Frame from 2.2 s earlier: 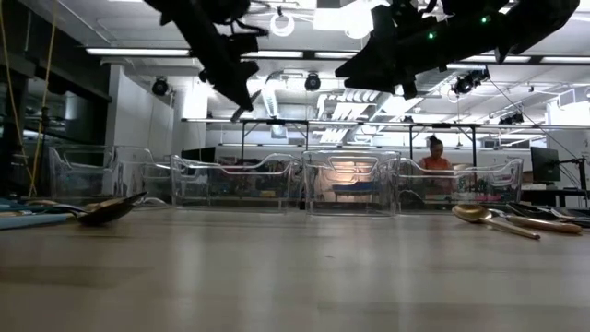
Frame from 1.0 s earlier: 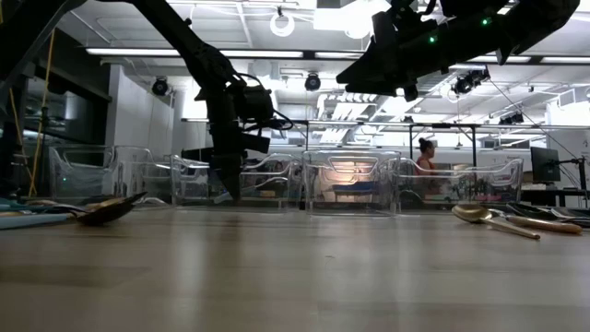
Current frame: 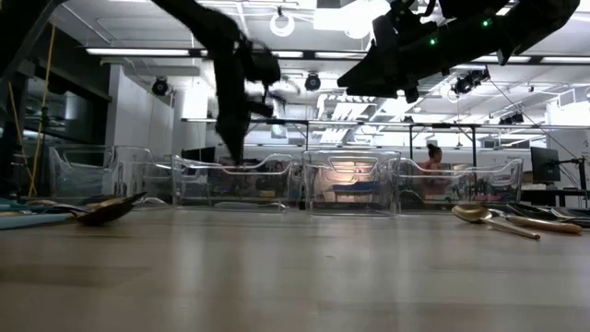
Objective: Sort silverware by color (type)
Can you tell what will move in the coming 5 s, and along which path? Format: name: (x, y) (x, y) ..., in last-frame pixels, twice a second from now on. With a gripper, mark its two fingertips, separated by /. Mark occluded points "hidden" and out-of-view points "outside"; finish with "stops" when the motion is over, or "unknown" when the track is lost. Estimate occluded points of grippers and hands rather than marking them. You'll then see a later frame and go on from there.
robot's left gripper: (238, 152)/(237, 157) (258, 39)/(256, 30) (225, 57)/(220, 47) stops
robot's right gripper: (339, 84)/(346, 91) (339, 84)/(345, 91) (332, 61)/(337, 70) (331, 62)/(335, 70) (332, 65)/(335, 74) (332, 67)/(336, 77) (344, 104)/(351, 113) (407, 138)/(422, 140) (445, 208)/(463, 206) (469, 201)/(488, 199) (468, 223)/(488, 220)

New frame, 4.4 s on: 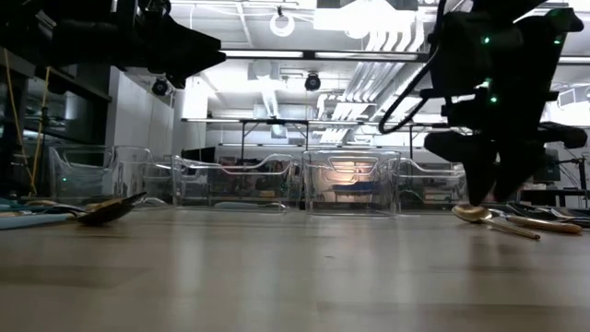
gold spoon: (491, 220) (493, 219) (494, 219) (496, 218) (456, 118) (343, 61) (350, 59) (356, 56) (399, 107) (434, 156) (438, 188)
robot's left gripper: (226, 56)/(221, 45) (226, 56)/(221, 45) (226, 56)/(221, 45) (226, 56)/(221, 45) (226, 53)/(222, 42) (226, 40)/(222, 30) (253, 42)/(250, 32) (257, 43)/(255, 33) stops
robot's right gripper: (476, 202)/(495, 200) (468, 221)/(489, 218) (477, 222)/(478, 222) (501, 215)/(502, 214) (422, 108)/(422, 108) (326, 43)/(326, 43) (342, 41)/(342, 41) (345, 37)/(345, 37) (388, 100)/(388, 100) (423, 165)/(423, 165) (428, 192)/(428, 192)

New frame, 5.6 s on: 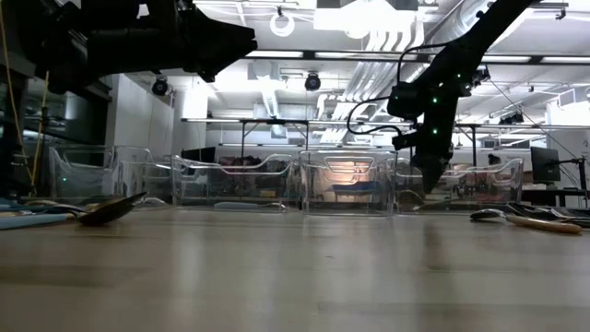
robot's left gripper: (257, 44)/(255, 34) (257, 44)/(255, 34) (257, 44)/(255, 34) (258, 56)/(256, 46) (257, 56)/(254, 47) (254, 47)/(249, 38) (254, 47)/(249, 38) (254, 50)/(250, 41) (223, 112)/(218, 99) (75, 156)/(77, 155) (50, 185)/(48, 189)
robot's right gripper: (429, 192)/(429, 191) (426, 161)/(429, 159) (385, 90)/(384, 97) (372, 32)/(369, 39) (346, 42)/(345, 49) (345, 47)/(344, 55) (345, 48)/(345, 56) (346, 53)/(345, 60) stops

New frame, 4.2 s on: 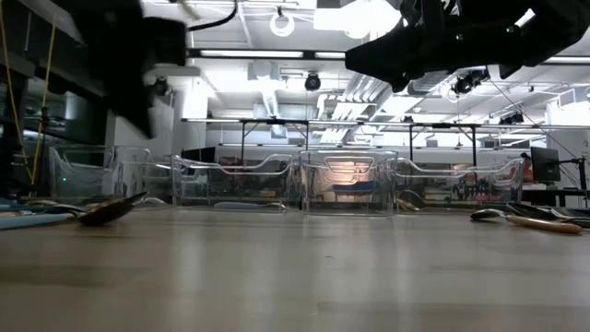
dark teal spoon: (74, 206) (74, 206) (74, 206) (74, 206) (70, 205) (56, 203) (60, 206) (60, 206) (61, 204) (64, 198) (67, 191)
metal spoon with light blue handle: (63, 218) (63, 218) (63, 218) (63, 218) (60, 217) (50, 217) stops
robot's left gripper: (147, 137)/(143, 125) (71, 163)/(72, 162) (57, 188)/(53, 193) (74, 192)/(70, 196) (52, 203)/(48, 206) (42, 204)/(40, 206) (51, 202)/(51, 202) (64, 190)/(64, 190) (47, 196)/(46, 196) (31, 207)/(27, 210) (40, 208)/(40, 209)

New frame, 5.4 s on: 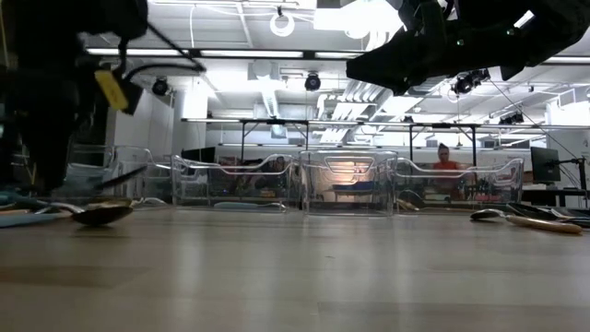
dark teal spoon: (70, 186) (180, 103) (252, 59) (263, 62) (282, 66) (293, 59) (294, 56) (294, 56) (296, 55) (296, 55) (311, 59)
robot's left gripper: (59, 182)/(59, 182) (208, 73)/(208, 73) (255, 54)/(255, 54) (259, 52)/(259, 52) (286, 61)/(286, 61) (299, 50)/(299, 50) (299, 48)/(299, 48) (299, 44)/(299, 44) (301, 42)/(301, 42) (301, 44)/(302, 42) (291, 56)/(293, 50)
robot's right gripper: (347, 67)/(346, 73) (347, 66)/(346, 72) (345, 49)/(345, 55) (345, 46)/(344, 53) (329, 55)/(330, 62) (298, 76)/(300, 81) (289, 68)/(291, 75) (289, 61)/(290, 69) (287, 64)/(288, 70) (288, 67)/(288, 67) (301, 72)/(301, 72)

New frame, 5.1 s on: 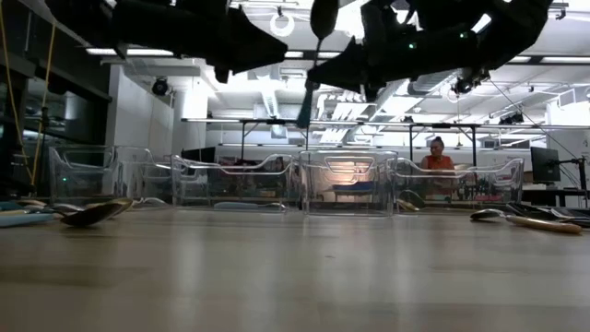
dark teal spoon: (315, 60) (355, 62) (331, 99) (335, 160) (343, 172) (344, 180) (346, 197) (347, 206) stops
robot's left gripper: (283, 55)/(286, 49) (237, 38)/(239, 30) (237, 37)/(238, 29) (237, 37)/(238, 29) (237, 37)/(238, 29) (237, 37)/(238, 29) (237, 38)/(238, 30) (237, 45)/(238, 38) (238, 36)/(236, 29) (237, 35)/(235, 28) (233, 73)/(232, 67)
robot's right gripper: (309, 77)/(309, 77) (346, 79)/(346, 79) (336, 114)/(336, 114) (342, 173)/(342, 173) (349, 178)/(349, 178) (353, 183)/(353, 183) (353, 176)/(359, 178) (348, 116)/(352, 119) (342, 44)/(342, 51) (343, 58)/(343, 65) (343, 58)/(343, 65)

